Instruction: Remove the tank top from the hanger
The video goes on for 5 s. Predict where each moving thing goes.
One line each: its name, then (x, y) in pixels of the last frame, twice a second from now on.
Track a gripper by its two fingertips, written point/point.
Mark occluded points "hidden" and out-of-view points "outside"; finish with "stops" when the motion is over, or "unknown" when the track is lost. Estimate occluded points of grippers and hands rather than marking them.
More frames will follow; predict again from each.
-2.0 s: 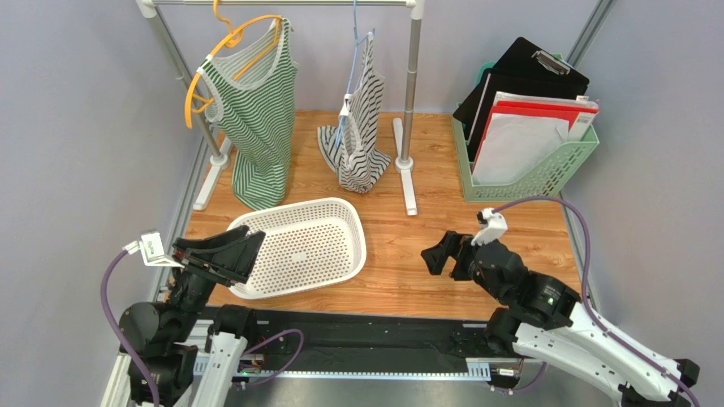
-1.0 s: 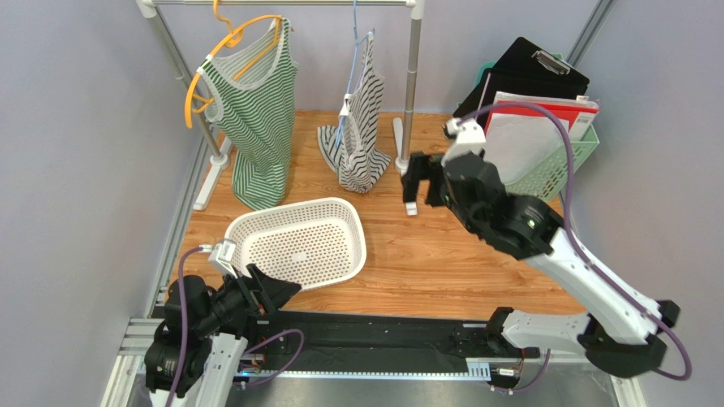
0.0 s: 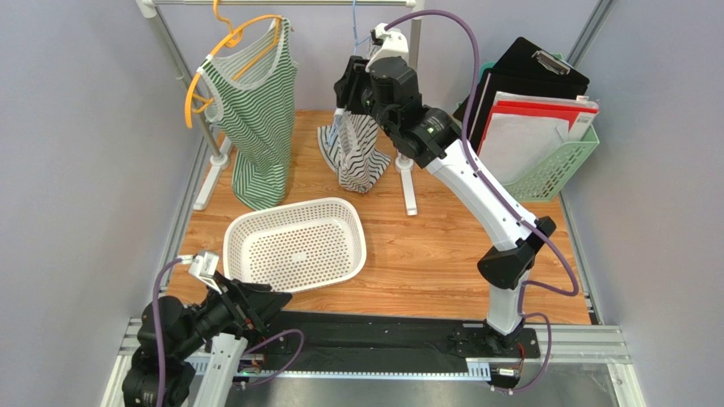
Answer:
black-and-white striped tank top: (358, 129) (351, 129) (345, 139) (357, 152) (367, 169) (378, 190) (385, 208) (389, 222) (389, 228) (392, 234) (386, 238)
blue wire hanger: (353, 70) (335, 70) (339, 76) (355, 86) (375, 115) (390, 157) (397, 180) (402, 194) (409, 204) (407, 221) (397, 231)
robot's left gripper: (271, 286)/(290, 293) (261, 293)/(281, 303) (254, 302)/(274, 317) (264, 302)/(277, 322) (286, 232)/(291, 242) (342, 181)/(347, 182) (379, 170)/(389, 168) (403, 165)/(406, 164) (419, 179)/(419, 179) (411, 205)/(411, 205) (406, 221)/(406, 221)
robot's right gripper: (339, 84)/(355, 85) (334, 83)/(334, 83) (346, 74)/(346, 74) (363, 76)/(363, 76) (389, 122)/(389, 122) (400, 162)/(400, 162) (412, 184)/(412, 184) (414, 202)/(414, 202) (423, 239)/(436, 231) (446, 277)/(465, 256) (444, 286)/(458, 256)

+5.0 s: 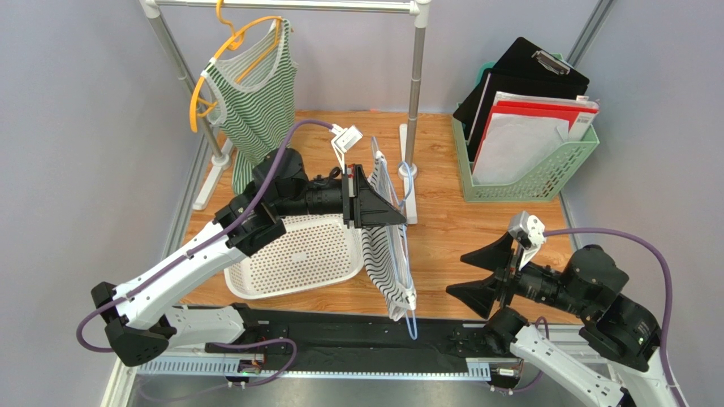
black-and-white striped tank top: (386, 237) (381, 254) (379, 263) (378, 264) (379, 263) (378, 260) (378, 254) (379, 253) (382, 249) (382, 254) (381, 262)
blue wire hanger: (397, 231) (381, 253) (376, 264) (374, 267) (372, 269) (370, 266) (368, 262) (368, 258) (374, 241) (403, 193) (408, 151)
robot's left gripper: (406, 219)/(406, 219) (386, 250)/(386, 250) (383, 262)/(383, 262) (380, 264)/(380, 264) (377, 264)/(377, 264) (373, 263)/(373, 263) (372, 262)/(372, 262) (369, 257)/(369, 257) (375, 236)/(375, 236) (410, 184)/(410, 184) (409, 153)/(409, 153)
robot's right gripper: (446, 288)/(459, 258) (399, 238)/(414, 205) (381, 229)/(384, 191) (376, 222)/(376, 189) (372, 203)/(376, 180) (376, 186)/(377, 184) (373, 164)/(375, 162) (377, 160)/(381, 158) (388, 153)/(388, 153) (402, 130)/(418, 131) (430, 138)/(457, 139)

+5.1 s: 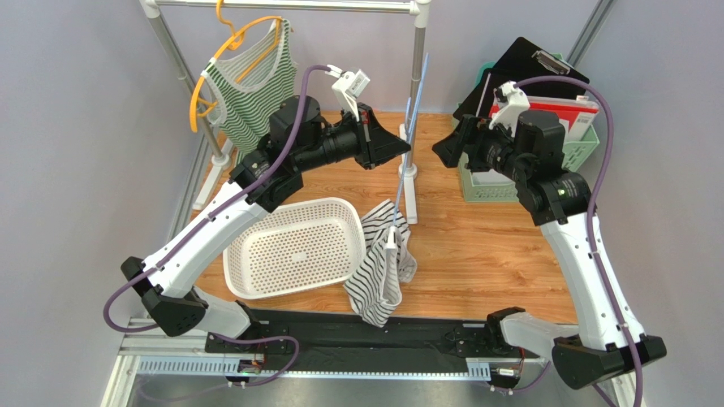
black-and-white striped tank top: (380, 263) (396, 280) stops
blue wire hanger: (408, 141) (405, 125) (370, 171) (343, 175) (330, 177) (318, 140) (320, 82) (318, 68) (317, 65) (321, 65) (336, 68)
robot's left gripper: (410, 146)/(410, 146) (407, 124)/(407, 124) (368, 161)/(368, 161) (338, 166)/(338, 166) (328, 172)/(328, 172) (276, 197)/(288, 196) (275, 246)/(288, 249) (293, 274)/(305, 277) (295, 281)/(306, 284) (292, 285)/(303, 287) (287, 282)/(299, 285)
robot's right gripper: (435, 147)/(463, 147) (411, 192)/(426, 178) (374, 230)/(381, 216) (336, 240)/(344, 226) (323, 234)/(324, 233) (311, 203)/(311, 203) (304, 124)/(304, 124) (297, 100)/(297, 100) (294, 82)/(294, 82) (298, 92)/(298, 93) (302, 87)/(315, 111)

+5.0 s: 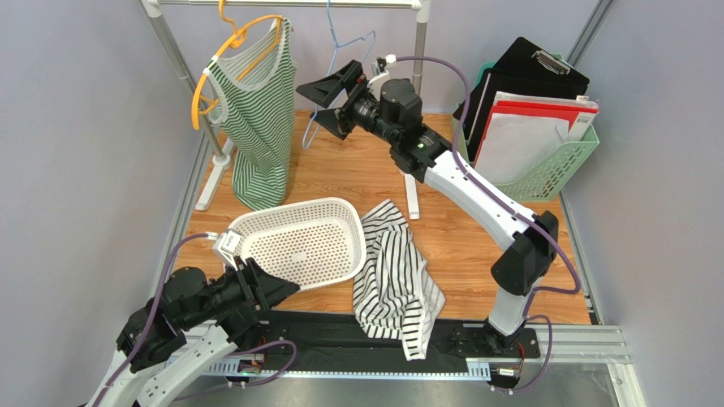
black-and-white striped tank top: (396, 280) (396, 280) (396, 280) (396, 280) (396, 280) (396, 280) (398, 281) (405, 264) (377, 235) (324, 239) (303, 244)
robot's left gripper: (287, 282)/(299, 285) (291, 267)/(311, 271) (339, 245)/(365, 254) (365, 270)/(398, 265) (375, 282)/(403, 264) (377, 282)/(396, 269) (389, 275)/(389, 275) (410, 233)/(410, 233) (367, 216)/(367, 216) (309, 220)/(309, 220) (301, 215)/(301, 215)
robot's right gripper: (300, 87)/(313, 111) (365, 125)/(397, 137) (436, 217)/(473, 221) (475, 220)/(512, 231) (472, 228)/(508, 236) (475, 230)/(511, 238) (483, 232)/(519, 241) (512, 229)/(549, 241) (496, 226)/(531, 230) (468, 224)/(502, 224) (467, 227)/(501, 226)

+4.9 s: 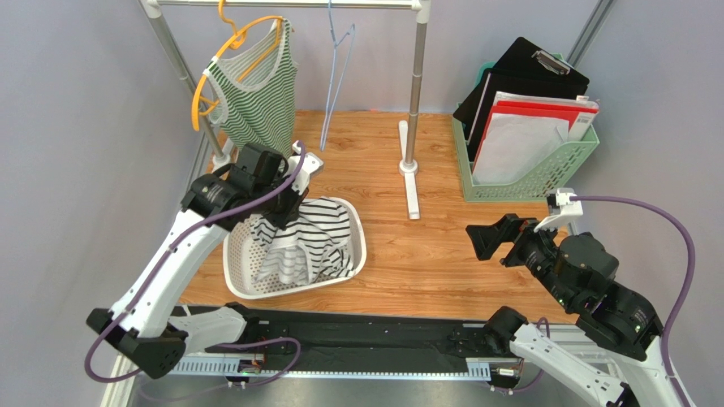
robot's left gripper: (297, 218)/(297, 218) (289, 227)/(289, 227) (281, 251)/(281, 251) (269, 246)/(284, 234) (279, 241)/(296, 236) (281, 161)/(299, 167) (198, 73)/(238, 79) (199, 58)/(234, 63) (216, 82)/(243, 85) (231, 86)/(232, 86) (213, 74)/(215, 74)
robot's right gripper: (468, 227)/(501, 225) (465, 228)/(498, 226) (457, 231)/(490, 228) (448, 231)/(483, 231) (433, 242)/(469, 240) (427, 249)/(461, 243) stops

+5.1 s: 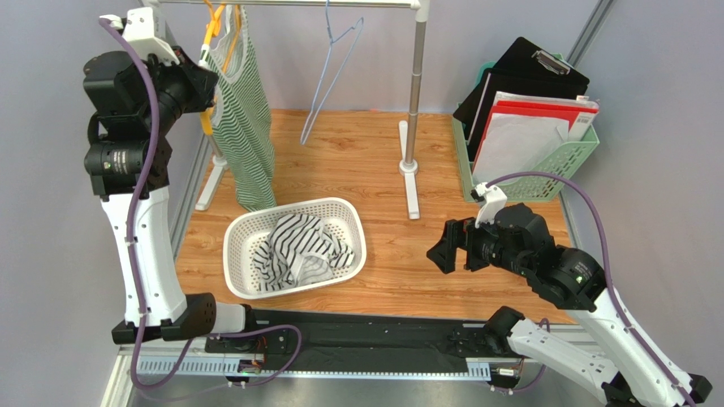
green striped tank top: (243, 115) (236, 129) (238, 138) (279, 158) (368, 209) (371, 194) (379, 192) (375, 210) (371, 218) stops
orange plastic hanger: (219, 52) (204, 66) (190, 91) (253, 121) (310, 175) (333, 110) (373, 144) (362, 169) (359, 180) stops
robot's left gripper: (211, 74)/(213, 74) (197, 99)/(199, 99) (170, 168)/(172, 168) (220, 197)/(221, 198) (230, 276)/(231, 279) (262, 165)/(263, 167) (308, 180)/(308, 181) (308, 203)/(308, 204) (308, 212)/(308, 213) stops
robot's right gripper: (428, 254)/(459, 245) (428, 254)/(459, 245) (427, 254)/(457, 245) (424, 254)/(454, 244) (427, 253)/(457, 243) (459, 253)/(486, 237) (455, 245)/(485, 231) (454, 208)/(483, 200) (424, 177)/(442, 174) (433, 170)/(435, 170) (448, 165)/(448, 165)

